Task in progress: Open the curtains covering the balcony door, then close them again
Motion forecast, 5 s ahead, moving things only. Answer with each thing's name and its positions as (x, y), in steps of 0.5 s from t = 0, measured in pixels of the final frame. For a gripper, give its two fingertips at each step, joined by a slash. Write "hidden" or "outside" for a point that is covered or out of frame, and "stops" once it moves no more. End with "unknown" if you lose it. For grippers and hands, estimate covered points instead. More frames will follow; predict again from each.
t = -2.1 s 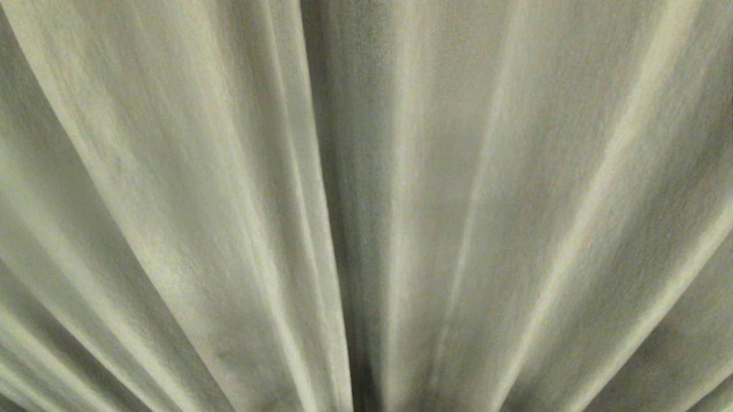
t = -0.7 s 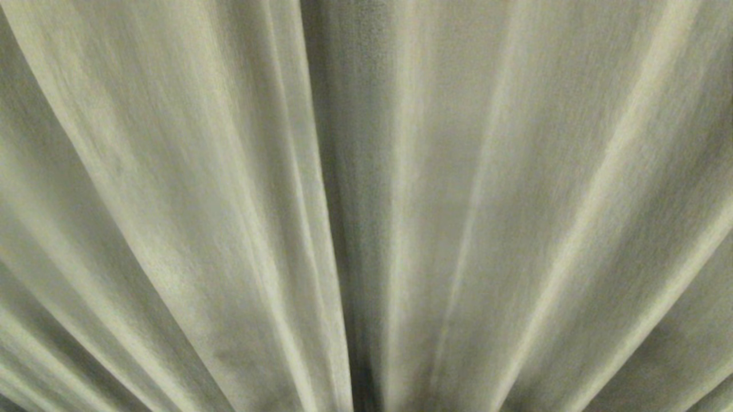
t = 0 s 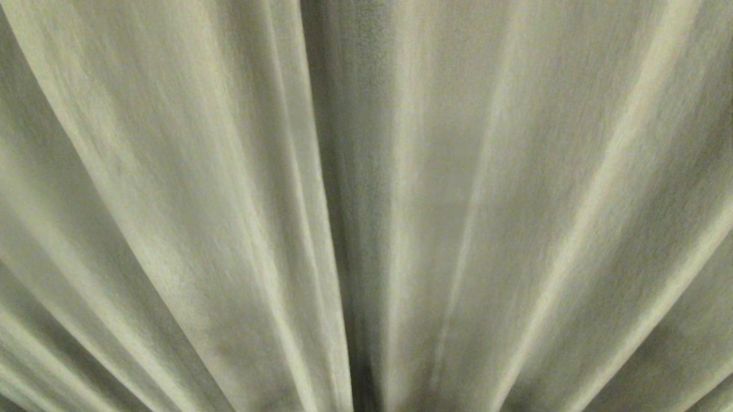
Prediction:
beige curtain panel: (164, 212) (164, 212) (164, 212) (164, 212) (163, 212) (162, 212) (147, 213) (137, 215) (152, 213) (163, 212) (160, 212)
left gripper: outside (14, 395)/(24, 402) (67, 302)/(61, 330) (142, 217)/(141, 265) (180, 159)/(211, 193) (166, 111)/(230, 134) (84, 74)/(184, 91) (11, 66)/(95, 78) (0, 57)/(41, 65) (0, 35)/(46, 42) (2, 12)/(94, 21)

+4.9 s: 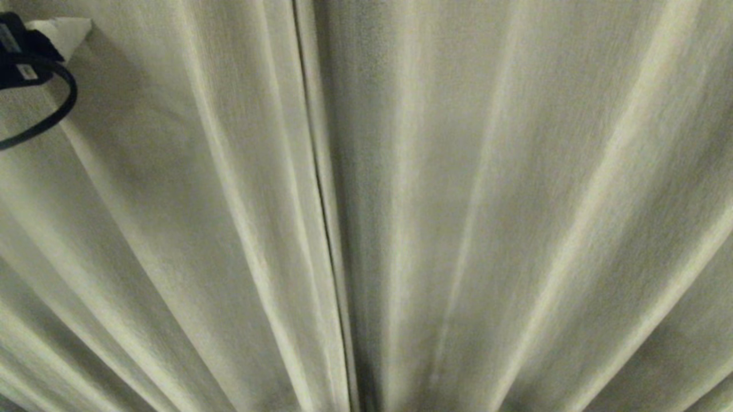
beige curtain panel: (160, 212) (157, 213) (154, 213) (153, 213) (149, 213) (133, 216) (112, 220) (85, 231) (65, 239) (115, 223) (163, 211)
left gripper: (0, 14)/(92, 22) (18, 3)/(110, 16) (26, 4)/(113, 32) (31, 7)/(106, 36) (41, 18)/(80, 29) (34, 23)/(52, 29) outside outside outside outside outside

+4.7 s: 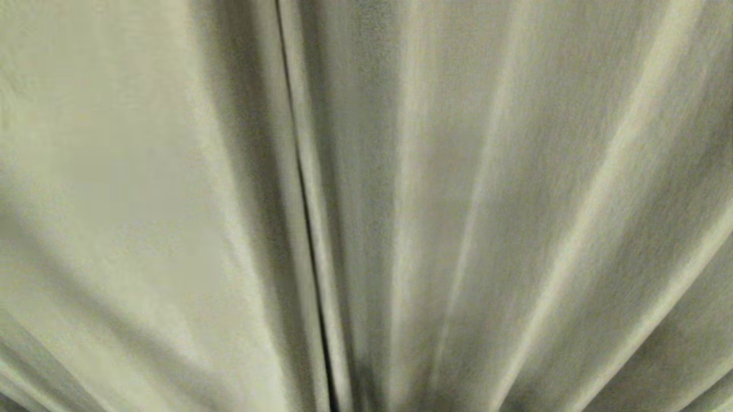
beige curtain panel: (152, 213) (173, 210) (181, 208) (173, 210) stops
left gripper: outside outside outside outside (8, 182)/(63, 212) (49, 273)/(78, 292) (82, 360)/(88, 368) (66, 405)/(73, 406) outside outside outside

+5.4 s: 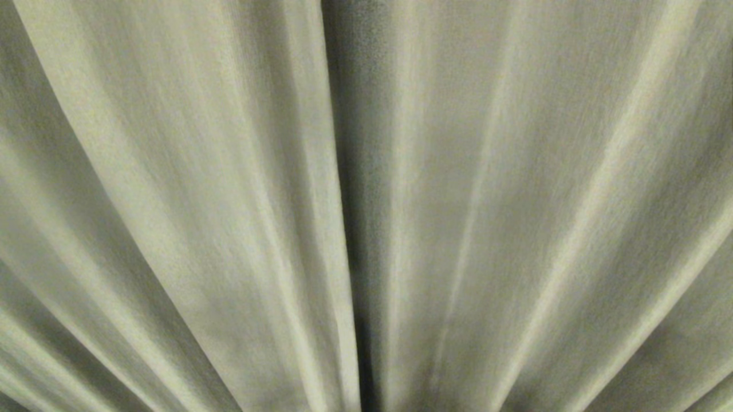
left gripper: outside outside outside outside outside outside (0, 0)/(44, 11) (9, 6)/(58, 23) (14, 3)/(63, 16) (26, 0)/(55, 3) outside

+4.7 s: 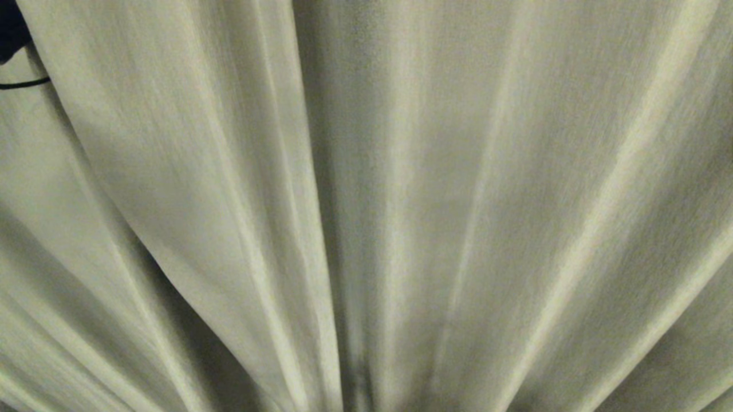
beige curtain panel: (159, 212) (160, 212) (155, 212) (150, 213) (135, 215) (128, 218) (122, 222) (107, 233) (81, 259) (78, 268) (80, 265)
beige curtain panel: (515, 203) (515, 203) (515, 203) (515, 203) (516, 203) (521, 203) (530, 204) (546, 207) (579, 213) (615, 224) (640, 244)

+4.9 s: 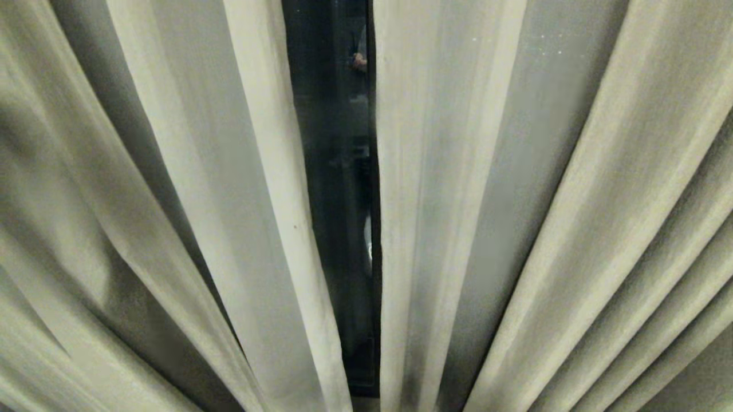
beige curtain panel: (82, 259) (74, 283) (65, 308) (58, 329) (52, 345) (46, 361) (42, 367) (39, 369) (35, 374) (29, 379) (26, 383)
beige curtain panel: (637, 236) (649, 268) (662, 301) (673, 329) (682, 347) (691, 366) (700, 379) (709, 389) (717, 397) (726, 405) hidden

